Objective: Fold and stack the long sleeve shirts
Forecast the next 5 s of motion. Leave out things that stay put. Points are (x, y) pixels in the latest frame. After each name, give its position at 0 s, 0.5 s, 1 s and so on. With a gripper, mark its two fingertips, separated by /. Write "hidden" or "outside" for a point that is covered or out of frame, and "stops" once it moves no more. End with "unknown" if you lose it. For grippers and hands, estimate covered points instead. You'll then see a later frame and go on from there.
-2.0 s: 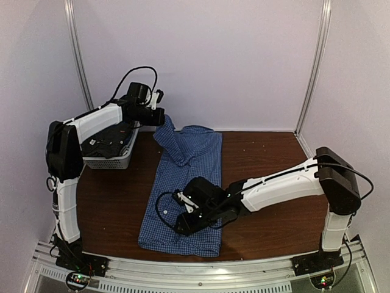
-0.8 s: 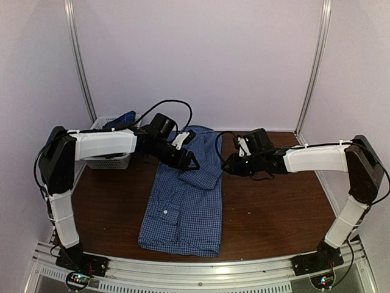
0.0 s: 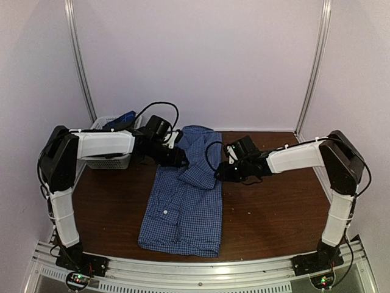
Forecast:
robot's left gripper: (179, 164)/(188, 164) (175, 162)/(182, 161) (176, 163)/(180, 162) (174, 163)/(178, 162) (173, 167)/(178, 165) (168, 169)/(174, 167) (166, 169)/(172, 167) (167, 169)/(173, 167) (173, 163)/(179, 161) (175, 166)/(181, 164) (180, 165)/(180, 165)
robot's right gripper: (215, 175)/(223, 176) (213, 166)/(215, 166) (208, 164)/(208, 164) (197, 202)/(200, 200) (201, 188)/(211, 183) (197, 179)/(206, 177) (185, 198)/(186, 197) (180, 199)/(191, 192) (200, 150)/(209, 150) (203, 153)/(212, 154) (200, 155)/(205, 156)

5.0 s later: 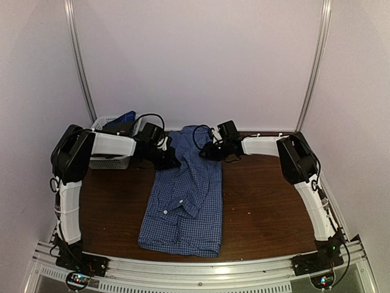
robot's left gripper: (180, 165)/(180, 165) (178, 164)/(178, 164) (171, 164)/(171, 164) (168, 164)/(171, 163) (165, 157)/(172, 154) (172, 174)/(179, 172) (182, 186)/(189, 186) (181, 190)/(187, 189) (181, 191)/(187, 190) (181, 194)/(187, 194) (182, 196)/(187, 195)
robot's right gripper: (200, 155)/(205, 156) (203, 154)/(203, 154) (207, 138)/(207, 138) (206, 139)/(210, 140) (207, 143)/(214, 144) (199, 183)/(208, 182) (204, 203)/(214, 201) (200, 203)/(214, 200) (196, 198)/(211, 196) (195, 199)/(211, 197) (186, 200)/(204, 196)

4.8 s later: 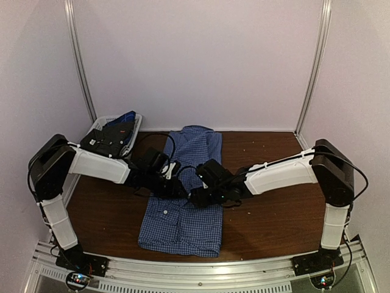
robot's left gripper: (182, 196)/(187, 195) (182, 198)/(187, 197) (183, 198)/(188, 197) (183, 198)/(188, 197) (183, 198)/(188, 197) (183, 195)/(188, 194) (181, 189)/(186, 189) (177, 183)/(182, 182) (176, 183)/(181, 182) (188, 158)/(193, 158) (186, 155)/(191, 155)
robot's right gripper: (191, 200)/(208, 196) (189, 203)/(207, 197) (198, 193)/(216, 187) (199, 198)/(214, 194) (200, 200)/(210, 199) (201, 203)/(210, 203) (203, 202)/(203, 202) (204, 207)/(204, 207) (211, 220)/(211, 220) (216, 184)/(226, 185) (209, 171)/(215, 173)

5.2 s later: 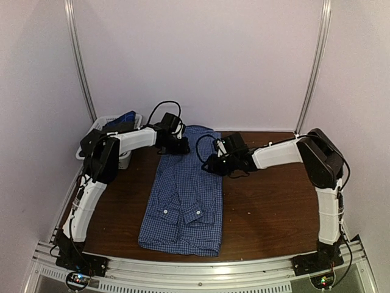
blue checked shirt: (185, 196) (185, 196) (187, 194) (189, 193) (191, 193) (192, 195) stops
robot's left gripper: (185, 152)/(190, 151) (170, 149)/(176, 149) (155, 187)/(161, 186) (157, 209)/(162, 209) (150, 231)/(154, 232) (157, 243)/(161, 244) (152, 242)/(157, 243) (143, 217)/(150, 216) (148, 224)/(156, 222) (156, 223)/(161, 220) (160, 222)/(162, 221)
robot's right gripper: (203, 167)/(208, 169) (214, 162)/(219, 164) (216, 158)/(220, 159) (222, 159)/(228, 161) (217, 189)/(223, 189) (221, 223)/(228, 222) (227, 244)/(233, 242) (233, 225)/(243, 225) (226, 222)/(236, 224) (223, 220)/(231, 223) (222, 220)/(227, 222)

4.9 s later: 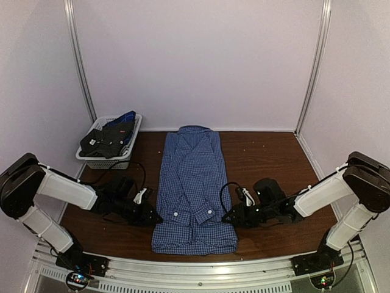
blue checked shirt: (193, 195) (193, 196) (192, 197) (191, 178) (191, 171) (191, 173) (192, 183) stops
robot's left gripper: (159, 222)/(162, 220) (163, 222)/(163, 222) (160, 220)/(160, 220) (163, 191)/(163, 191) (164, 189)/(164, 189) (162, 195)/(162, 195) (160, 209)/(160, 209) (156, 201)/(165, 192) (152, 195)/(164, 188) (152, 218)/(165, 216) (157, 232)/(167, 231)
robot's right gripper: (222, 220)/(228, 222) (224, 223)/(224, 223) (220, 219)/(220, 219) (214, 186)/(214, 186) (217, 184)/(217, 184) (218, 189)/(218, 189) (221, 204)/(221, 204) (220, 194)/(227, 200) (223, 190)/(235, 195) (223, 208)/(238, 205) (222, 226)/(237, 219)

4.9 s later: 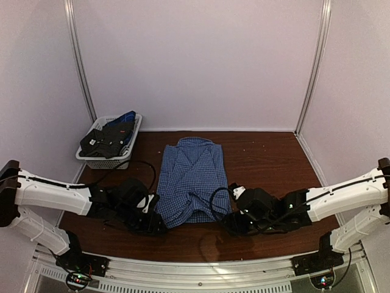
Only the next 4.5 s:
robot's left gripper: (156, 232)/(167, 231) (166, 223)/(169, 223) (165, 199)/(166, 199) (167, 182)/(167, 182) (167, 182)/(168, 182) (167, 181)/(168, 181) (166, 176)/(167, 176) (155, 167)/(167, 163) (172, 173)/(177, 172) (176, 179)/(181, 178)
robot's right gripper: (222, 223)/(237, 216) (218, 217)/(227, 213) (224, 193)/(228, 193) (216, 191)/(228, 187) (215, 213)/(228, 208) (218, 198)/(218, 198) (224, 175)/(228, 174) (222, 161)/(235, 160) (201, 181)/(208, 179) (215, 181)/(221, 180)

